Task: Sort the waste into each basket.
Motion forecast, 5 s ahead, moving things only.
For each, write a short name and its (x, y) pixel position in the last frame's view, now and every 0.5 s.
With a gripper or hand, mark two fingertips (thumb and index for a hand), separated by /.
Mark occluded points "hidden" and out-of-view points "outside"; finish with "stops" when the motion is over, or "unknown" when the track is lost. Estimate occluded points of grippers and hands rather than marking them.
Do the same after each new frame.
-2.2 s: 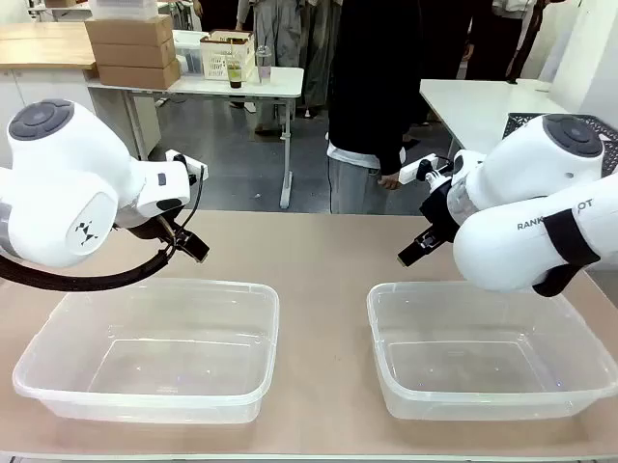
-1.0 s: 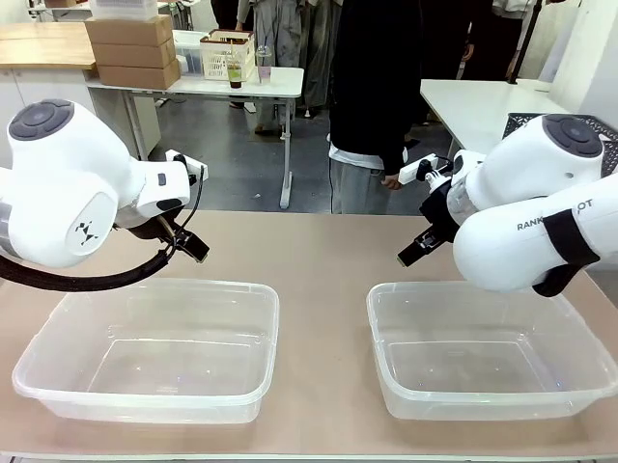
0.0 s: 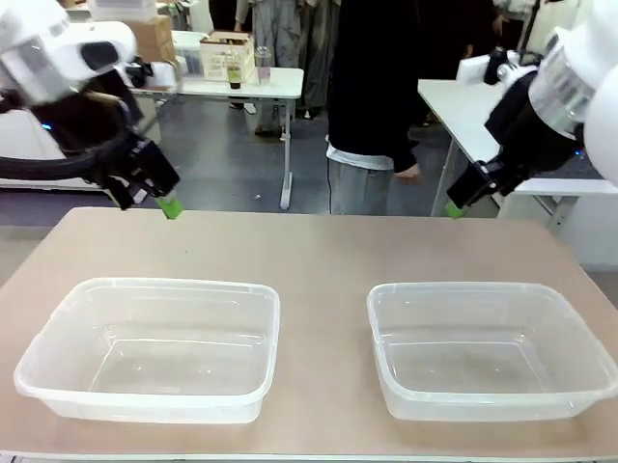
dark gray perforated basket: (565, 148) (565, 148) (569, 156) (512, 221) (507, 231) stops
crushed red can: hidden hidden (604, 147) (524, 225) (519, 237) (519, 237) hidden hidden hidden (534, 234) (508, 232)
crushed dark Pepsi can: hidden hidden hidden (502, 209) (500, 222) (500, 222) hidden hidden hidden hidden (536, 224)
crushed red can: hidden hidden hidden (541, 248) (531, 260) (531, 260) hidden hidden hidden hidden hidden
hand on the left: (418, 176)/(411, 183) (416, 160)/(407, 168) (366, 187)/(367, 197) (361, 190)/(360, 200) (334, 203)/(330, 213) (344, 209)/(339, 220) outside outside outside (531, 218)/(534, 242) (500, 206)/(498, 224)
hand on the right: outside outside (532, 126)/(549, 120) (521, 182)/(542, 179) (532, 179)/(551, 195) (528, 167)/(546, 176) outside outside outside (505, 201)/(525, 215) (521, 214)/(549, 228)
robot's left gripper: (172, 213)/(131, 204) (170, 170)/(148, 183) (98, 77)/(125, 145) (99, 78)/(125, 149) (97, 80)/(123, 151) (56, 175)/(42, 215) (31, 254)/outside (36, 253)/outside (82, 284)/(18, 292) (97, 305)/(37, 307) (85, 323)/(27, 323)
robot's right gripper: (499, 192)/(452, 210) (512, 184)/(472, 166) (603, 147)/(610, 76) (615, 148)/outside (613, 150)/outside (416, 205)/(381, 150) (310, 307)/(251, 294) (309, 309)/(251, 299) (300, 350)/(237, 346) (311, 330)/(252, 324) (315, 326)/(255, 320)

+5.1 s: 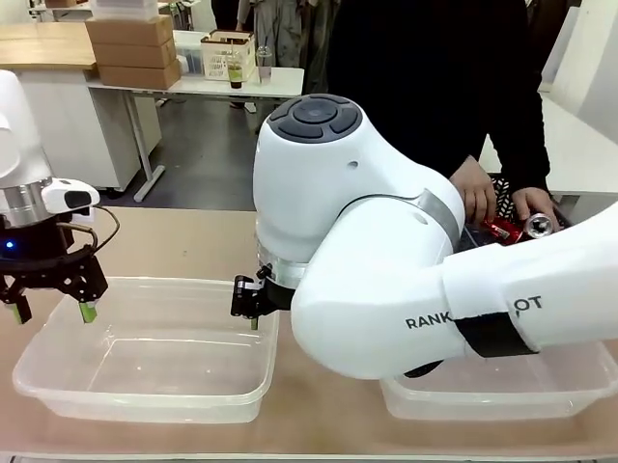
clear plastic bin: (150, 349) (150, 349) (150, 349) (150, 350) (153, 339) (161, 308) (169, 277) (241, 249) (339, 242) (354, 245) (354, 245)
crushed red can: (503, 231) hidden hidden hidden hidden hidden (524, 241) (526, 241) (525, 234) hidden hidden
crushed red can: hidden hidden hidden hidden hidden hidden (531, 260) (531, 260) (530, 238) hidden hidden
hand on the left: (493, 204)/(491, 221) (499, 200)/(497, 219) (486, 198)/(475, 215) (498, 205)/(485, 224) (517, 212)/(507, 234) outside outside (529, 220)/(526, 241) outside (479, 176)/(485, 193) (486, 182)/(491, 199)
hand on the right: (524, 217)/(554, 231) (502, 194)/(525, 209) (494, 187)/(517, 206) (493, 191)/(513, 202) (492, 188)/(509, 195) outside outside (517, 212)/(550, 232) outside outside outside
robot's left gripper: (85, 321)/(27, 320) (85, 331)/(30, 330) (65, 337)/(54, 335) (66, 336)/(55, 335) (66, 333)/(63, 333) (73, 259)/(70, 259) (78, 246)/(74, 246) (132, 238)/(128, 239) (217, 229)/(213, 230) (237, 229)/(233, 229) (236, 230)/(232, 230)
robot's right gripper: (315, 327)/(255, 321) (309, 347)/(258, 341) (289, 354)/(253, 349) (274, 361)/(267, 360) (273, 364)/(270, 364) (303, 312)/(300, 312) (312, 293)/(309, 293) (375, 252)/(372, 251) (453, 245)/(450, 245) (469, 251)/(466, 251) (469, 253)/(466, 252)

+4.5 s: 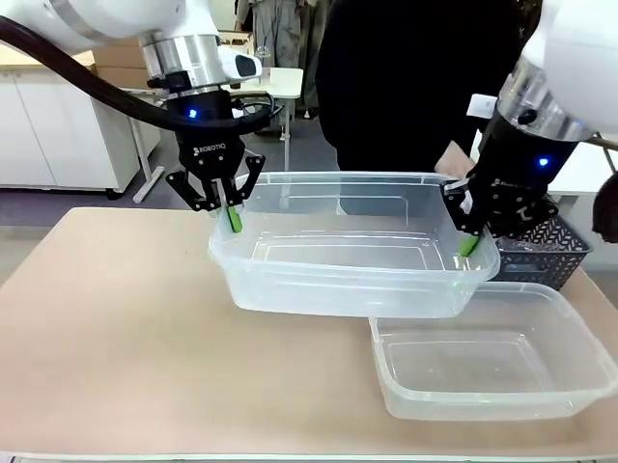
crushed red can: hidden hidden (470, 148) (375, 145) (348, 223) (343, 242) (341, 243) (320, 243) (313, 243) (304, 243) (280, 242)
crushed dark Pepsi can: hidden hidden hidden hidden hidden (436, 116) (389, 193) (378, 238) (381, 245) (388, 244) (389, 244)
crushed red can: hidden hidden hidden (518, 236) (518, 236) (518, 236) (517, 234) hidden (428, 123) (346, 228) (339, 246)
hand on the left: (479, 176)/(485, 193) (486, 182)/(491, 199) (476, 149)/(481, 169) (378, 125)/(371, 165) (374, 135)/(358, 159) (421, 116)/(422, 139) (388, 173)/(374, 201) (444, 134)/(445, 166) (432, 107)/(449, 150) (367, 188)/(337, 190) (342, 171)/(331, 177)
hand on the right: outside outside outside (461, 176)/(486, 187) outside outside outside outside (458, 112)/(471, 144) outside outside

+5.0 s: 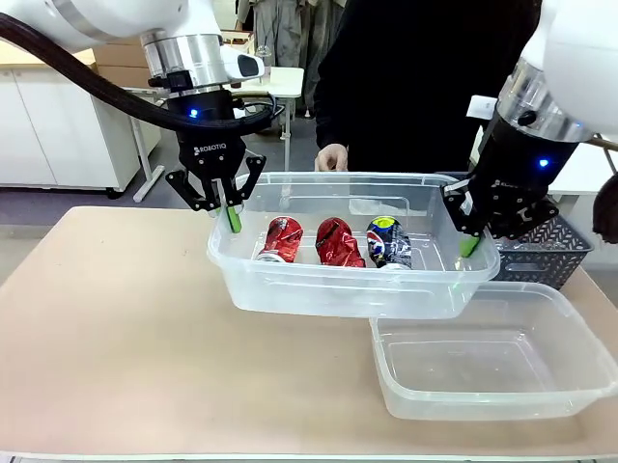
clear plastic bin: (354, 245) (354, 245) (349, 241) (344, 216) (344, 213) (343, 211) (346, 208) (351, 207) (346, 211) stops
crushed red can: (280, 242) (279, 242) (279, 240) (285, 219) (285, 217) (283, 215) (284, 214) (291, 214) (288, 215) stops
crushed dark Pepsi can: (389, 244) (392, 244) (381, 241) (371, 218) (370, 217) (369, 217) (372, 215) (378, 214) (374, 217) (370, 218) (369, 218)
crushed red can: (339, 246) (339, 246) (336, 243) (331, 222) (331, 221) (331, 220) (335, 218) (339, 218) (335, 221) stops
hand on the left: (342, 171)/(331, 177) (289, 147)/(303, 176) (245, 141)/(267, 194) (264, 141)/(276, 196) (265, 147)/(273, 197) (266, 150)/(271, 198) (269, 150)/(272, 197) (274, 149)/(278, 196) (276, 148)/(276, 198) (276, 152)/(275, 199) (276, 153)/(275, 200)
hand on the right: outside (476, 125)/(436, 170) (428, 139)/(400, 194) (421, 146)/(391, 201) (417, 153)/(386, 201) (414, 157)/(382, 201) (418, 157)/(385, 197) (424, 154)/(390, 195) (418, 155)/(387, 196) stops
robot's left gripper: (236, 230)/(232, 230) (236, 230)/(232, 230) (239, 226)/(236, 226) (254, 205)/(251, 205) (253, 200)/(250, 201) (252, 201)/(249, 201) (253, 201)/(248, 201) (267, 194)/(245, 197) (268, 172)/(221, 180) (264, 180)/(214, 190) (265, 177)/(215, 186)
robot's right gripper: (469, 253)/(466, 252) (469, 253)/(466, 252) (461, 248)/(458, 248) (434, 220)/(432, 219) (430, 218)/(428, 218) (430, 216)/(428, 216) (430, 216)/(428, 216) (457, 199)/(441, 196) (467, 189)/(427, 178) (473, 190)/(425, 177) (473, 190)/(424, 177)

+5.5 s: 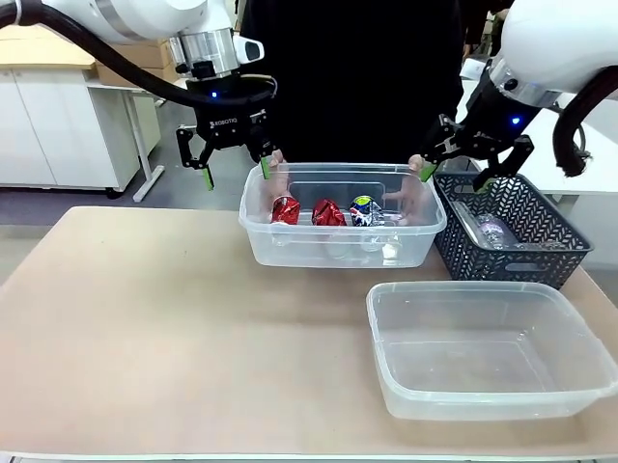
clear plastic bin: (342, 215) (342, 212) (323, 200) (267, 183) (182, 179) (95, 221) (94, 231) stops
crushed red can: (285, 218) (285, 216) (272, 203) (240, 179) (191, 165) (141, 198) (141, 207) stops
crushed dark Pepsi can: (368, 218) (369, 216) (352, 206) (290, 192) (196, 191) (114, 232) (113, 244) stops
crushed red can: (330, 223) (330, 221) (314, 209) (261, 187) (185, 176) (124, 213) (124, 225) stops
clear plastic cup: (531, 253) (531, 253) (531, 253) (531, 253) (531, 253) (531, 253) (531, 253) (531, 253) (521, 250) (505, 245) (492, 243)
clear plastic bottle with purple label: (496, 237) (496, 237) (496, 237) (496, 237) (496, 237) (496, 237) (496, 237) (496, 237) (503, 232) (514, 223) (514, 229)
hand on the left: (276, 153)/(275, 201) (274, 150)/(276, 197) (257, 140)/(262, 186) (206, 122)/(207, 172) (138, 117)/(138, 164) (93, 166)/(109, 182) outside outside outside outside (469, 215)/(472, 228)
hand on the right: (415, 159)/(384, 197) (417, 157)/(384, 195) (401, 150)/(369, 186) outside outside outside outside outside outside outside (506, 215)/(530, 231)
robot's left gripper: (265, 177)/(215, 186) (267, 168)/(215, 178) (227, 162)/(170, 182) (239, 172)/(179, 191) (391, 283)/(320, 285) (396, 302)/(326, 297) (401, 343)/(332, 335) (405, 371)/(343, 361) (403, 359)/(343, 353) (397, 357)/(348, 353) (387, 359)/(357, 357)
robot's right gripper: (473, 190)/(424, 177) (508, 184)/(458, 165) outside outside outside outside outside/(582, 280) (613, 317)/(562, 309) (591, 317)/(542, 311) (569, 331)/(530, 328) (554, 337)/(531, 336)

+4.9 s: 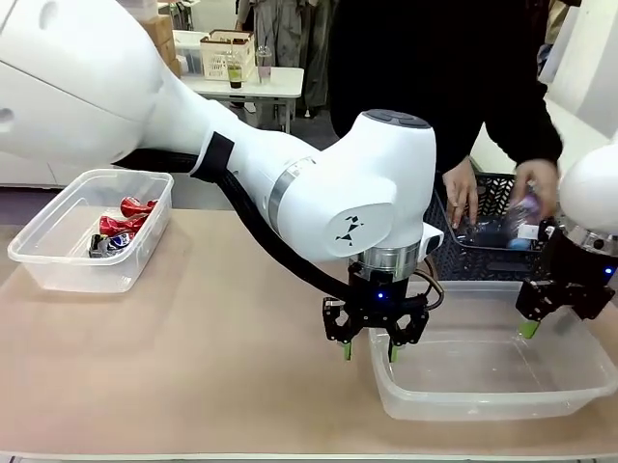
clear plastic bin: (487, 350) (484, 351) (483, 349) (486, 338) (368, 295) (325, 287) stops
clear plastic cup: (492, 241) (498, 238) (506, 227) (504, 227) hidden hidden hidden hidden hidden (331, 218) (310, 291)
clear plastic bottle with purple label: (522, 216) (502, 241) (495, 241) (502, 243) hidden (497, 243) (497, 238) hidden hidden hidden (442, 132)
hand on the left: (454, 205)/(473, 223) (491, 213)/(485, 231) (501, 194)/(507, 228) (491, 211)/(499, 241) (485, 198)/(481, 220) (461, 187)/(461, 210) (462, 197)/(461, 218) (455, 182)/(454, 204) (401, 190)/(390, 206) (335, 205)/(312, 212) (412, 108)/(423, 148)
hand on the right: (515, 203)/(544, 216) (497, 209)/(511, 227) (496, 180)/(501, 196) (479, 182)/(497, 212) (488, 217)/(501, 214) (501, 218)/(513, 236) (496, 213)/(510, 230) outside outside (502, 218)/(517, 242) (429, 116)/(433, 138)
robot's left gripper: (394, 358)/(351, 355) (378, 361)/(365, 360) (371, 355)/(368, 355) (352, 332)/(349, 332) (237, 282)/(233, 282) (200, 285)/(196, 285) stops
robot's right gripper: (560, 336)/(526, 334) (547, 338)/(537, 337) (546, 336)/(545, 336) (582, 332)/(579, 332) (488, 298)/(486, 297) (437, 280)/(435, 280) stops

